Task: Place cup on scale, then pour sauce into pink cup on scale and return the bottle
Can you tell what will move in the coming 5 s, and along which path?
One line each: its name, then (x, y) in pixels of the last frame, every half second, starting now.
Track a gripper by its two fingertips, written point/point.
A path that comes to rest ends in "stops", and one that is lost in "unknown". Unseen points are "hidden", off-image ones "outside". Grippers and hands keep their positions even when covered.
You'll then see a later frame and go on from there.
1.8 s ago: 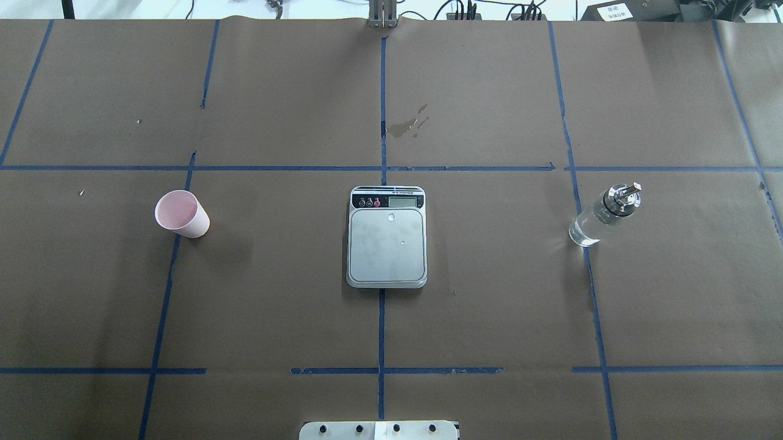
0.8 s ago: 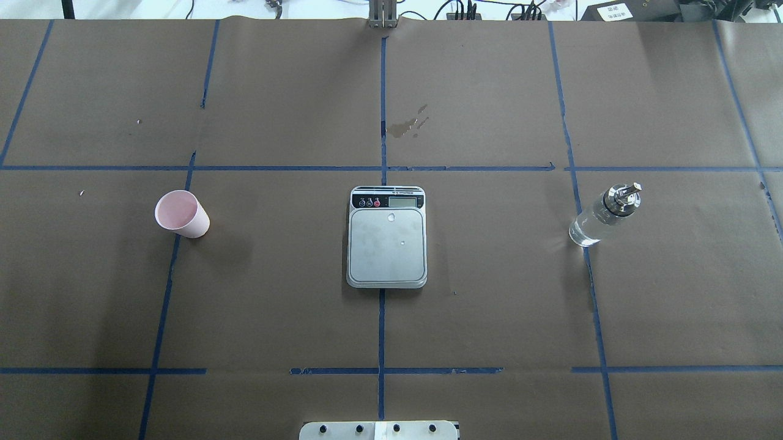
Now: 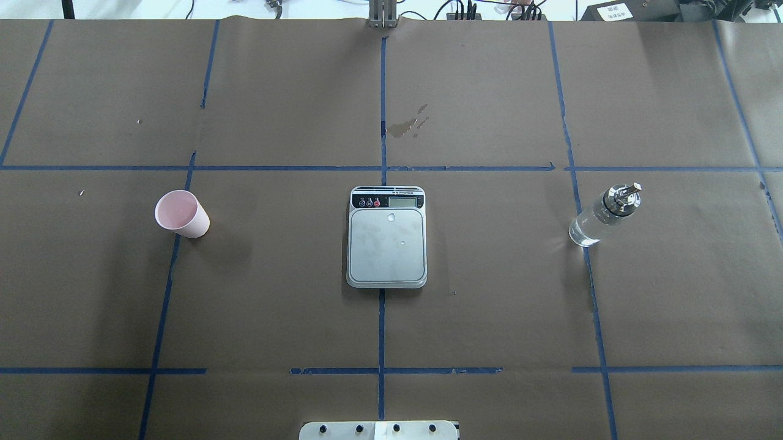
pink plastic cup: (184, 214) (184, 214) (184, 214) (184, 214) (184, 214) (184, 214) (193, 204) (226, 194) (301, 182) (355, 184) (376, 201)
robot's left gripper: outside outside/(11, 134) (88, 168)/(128, 173) (123, 175)/(161, 176) (142, 184)/(171, 185) (152, 194)/(176, 196) (169, 196)/(170, 196) (195, 175)/(196, 175) (273, 143)/(274, 143) (342, 175)/(343, 175) (356, 191)/(358, 191)

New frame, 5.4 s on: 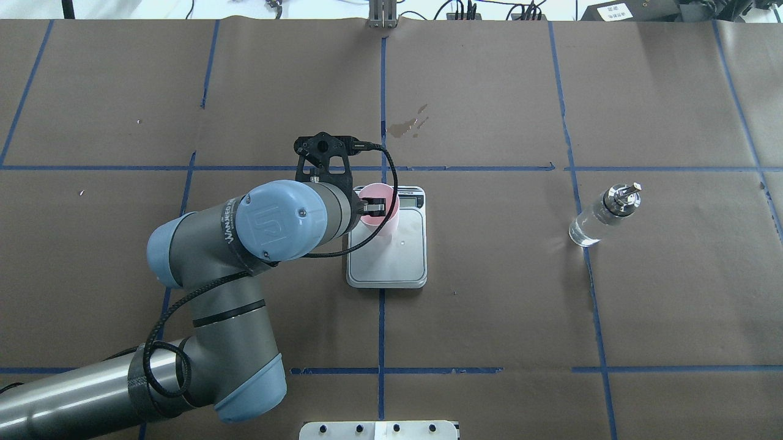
robot's left gripper: (360, 201)/(361, 201) (360, 203)/(361, 203) (352, 205)/(371, 206) (335, 203)/(385, 206) (268, 149)/(319, 159) (71, 55)/(116, 88) outside outside outside stops
robot's right gripper: outside outside outside outside outside outside outside (726, 177)/(775, 179) (668, 224)/(721, 227) (626, 248)/(678, 249) (597, 249)/(643, 248)

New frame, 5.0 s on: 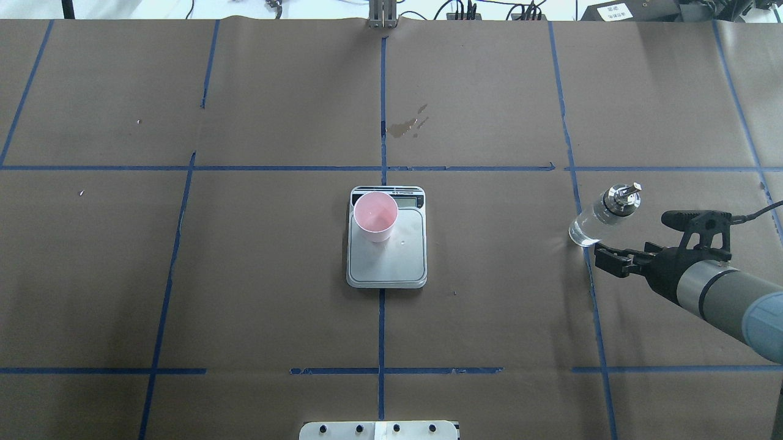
clear glass bottle with metal spout: (604, 215) (604, 215) (604, 215) (604, 215) (604, 215) (604, 215) (605, 214) (605, 207) (604, 189) (605, 179) (582, 174)
robot's right gripper: (598, 249)/(644, 249) (589, 244)/(634, 243) (586, 240)/(631, 239) (574, 236)/(617, 234) (574, 229)/(619, 226) (576, 222)/(621, 219) (575, 217)/(621, 214) (585, 205)/(617, 204) (579, 187)/(613, 186) (582, 172)/(618, 170) (562, 173)/(600, 164)

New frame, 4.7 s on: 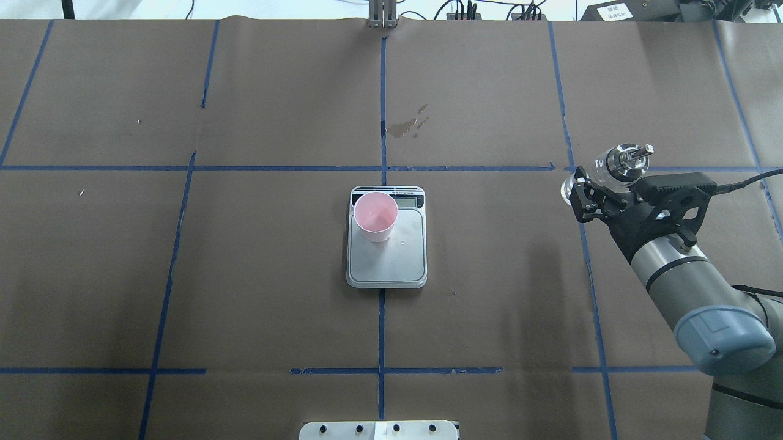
clear glass bottle with metal spout: (606, 176) (568, 173) (530, 170) (492, 168) (481, 165) (471, 163) (463, 161) stops
robot's right gripper: (576, 170)/(613, 167) (546, 175)/(583, 162) (489, 170)/(523, 152) (476, 172)/(503, 150) (483, 172)/(499, 146) (465, 166)/(473, 140) (460, 166)/(463, 142) (461, 167)/(461, 144) stops

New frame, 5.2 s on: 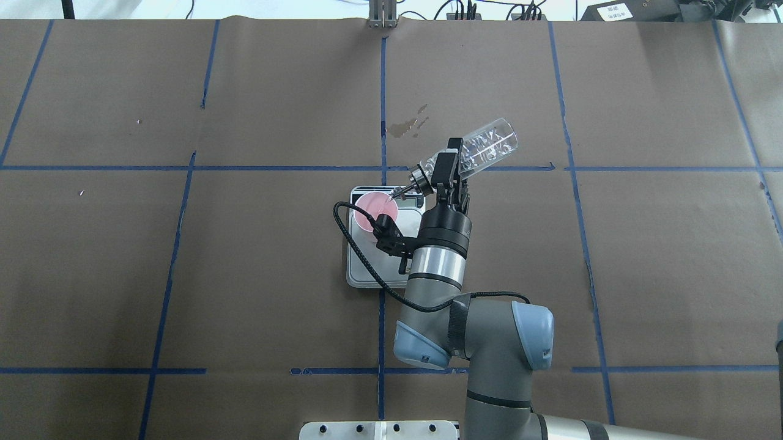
clear glass bottle with metal spout: (464, 156) (464, 156) (463, 157) (464, 158) (465, 164) (467, 170) (497, 177) (553, 200) (583, 208) (593, 209) (595, 211)
robot's right gripper: (464, 161)/(458, 139) (464, 161)/(457, 139) (463, 160)/(457, 137) (458, 161)/(463, 138) (455, 168)/(472, 145) (448, 172)/(478, 152) (471, 175)/(507, 166) (530, 196)/(563, 192) (560, 206)/(593, 203) (572, 204)/(604, 203) (572, 206)/(605, 206)

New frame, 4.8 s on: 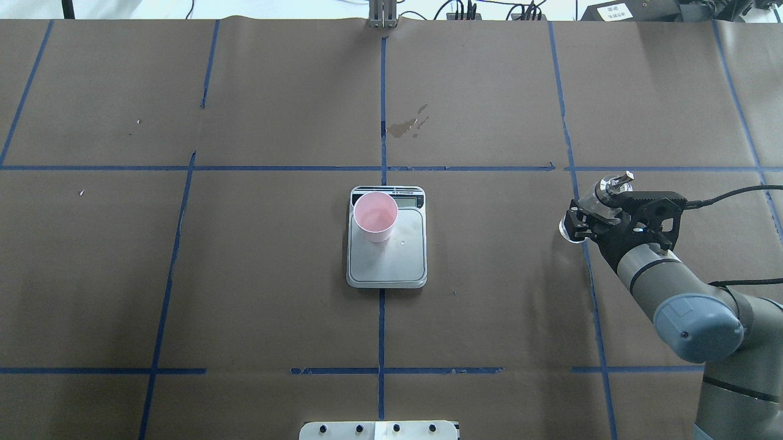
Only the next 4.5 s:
robot's right gripper: (573, 204)/(606, 204) (569, 210)/(601, 211) (569, 213)/(602, 214) (569, 216)/(602, 216) (569, 217)/(602, 217) (567, 219)/(606, 219) (564, 222)/(609, 221) (559, 230)/(607, 229) (566, 247)/(614, 244) (597, 265)/(648, 259)

